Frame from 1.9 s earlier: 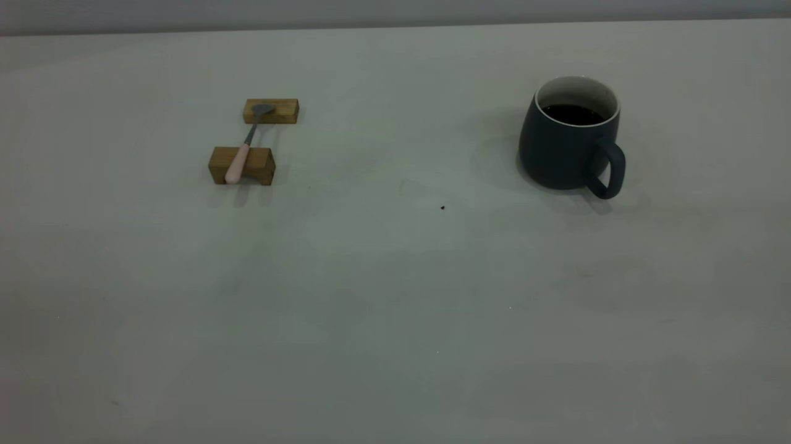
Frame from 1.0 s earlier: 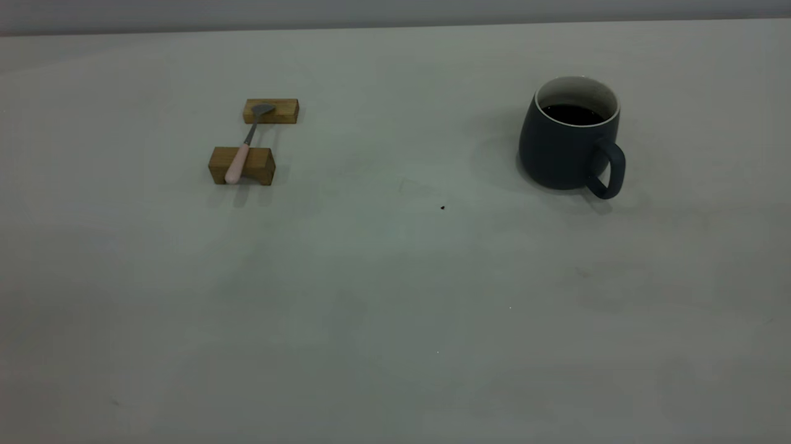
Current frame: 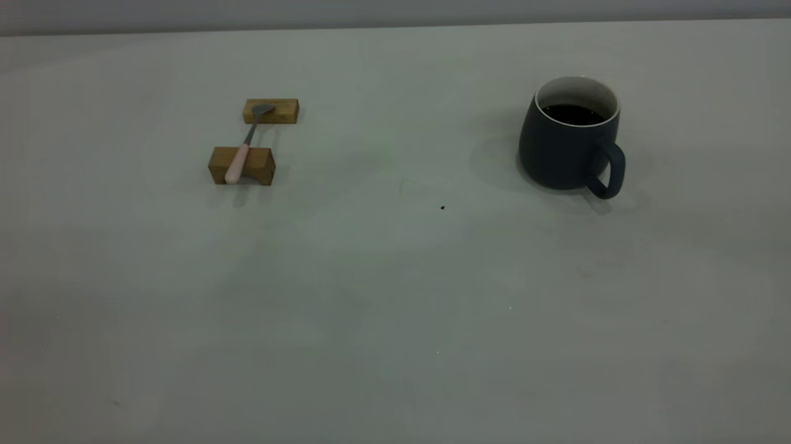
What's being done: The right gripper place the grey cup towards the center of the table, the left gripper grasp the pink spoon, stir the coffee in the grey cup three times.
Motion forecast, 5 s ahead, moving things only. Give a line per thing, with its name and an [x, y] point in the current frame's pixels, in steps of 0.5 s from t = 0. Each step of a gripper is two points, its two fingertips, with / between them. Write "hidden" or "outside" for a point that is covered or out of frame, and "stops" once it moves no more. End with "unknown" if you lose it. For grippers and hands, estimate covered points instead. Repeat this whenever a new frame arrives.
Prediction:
dark grey cup with coffee: [571, 136] [571, 136] [571, 136] [571, 136] [575, 132] [558, 134] [490, 157] [423, 179] stops
robot's right gripper: outside outside [661, 146]/[721, 132] [609, 159]/[657, 143] [600, 169]/[637, 152] [604, 164]/[615, 158] [521, 193]/[530, 184] [456, 211]/[466, 202] [451, 216]/[471, 196] [492, 76]/[553, 34] outside

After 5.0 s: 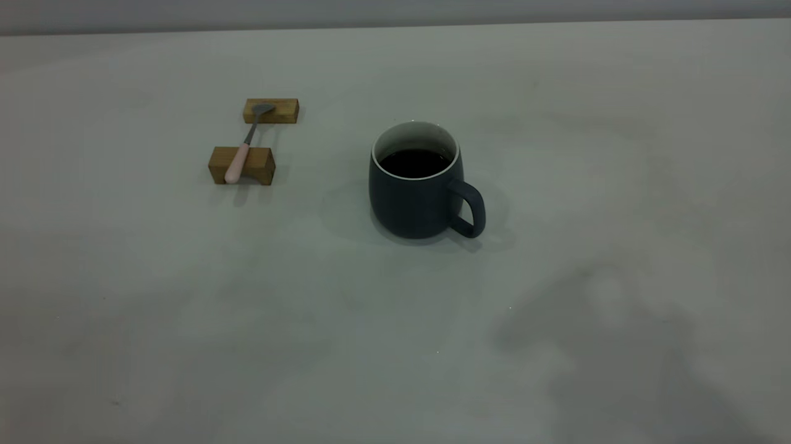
pink-handled spoon: [248, 144] [248, 144] [248, 144] [248, 144] [248, 144] [248, 144] [248, 144] [248, 144] [248, 144] [248, 144] [269, 101]
robot's left gripper: outside outside outside outside outside outside outside outside/[69, 22] [163, 124]/[227, 128] [203, 176]/[256, 180] [229, 171]/[243, 171]

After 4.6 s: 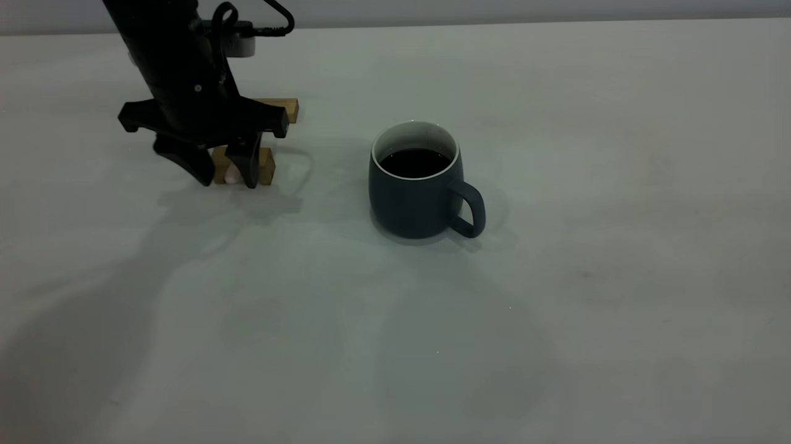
pink-handled spoon: [248, 144] [277, 84] [305, 24] [383, 28] [432, 75] [434, 119] [443, 121] [449, 125] [437, 133] [440, 145] [457, 140]
robot's left gripper: [212, 179]/[255, 182] [222, 157]/[237, 156] outside outside [461, 19]/[463, 12] [457, 80]/[458, 75] [474, 72]/[476, 65] [454, 99]/[456, 94] [485, 87]/[486, 81] [441, 108]/[443, 101] [487, 99]/[488, 93]

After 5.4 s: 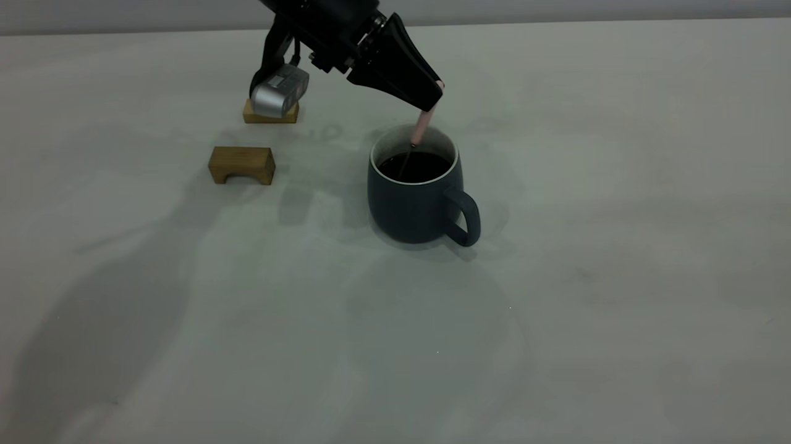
dark grey cup with coffee: [419, 185] [419, 185] [406, 190] [395, 195] stops
pink-handled spoon: [413, 147] [448, 146] [427, 153] [410, 160] [418, 164] stops
robot's left gripper: [435, 109]/[436, 103] [480, 102]/[482, 94] [451, 133]/[454, 126] [438, 121]/[442, 110] [406, 66]/[421, 48] outside outside outside outside outside outside

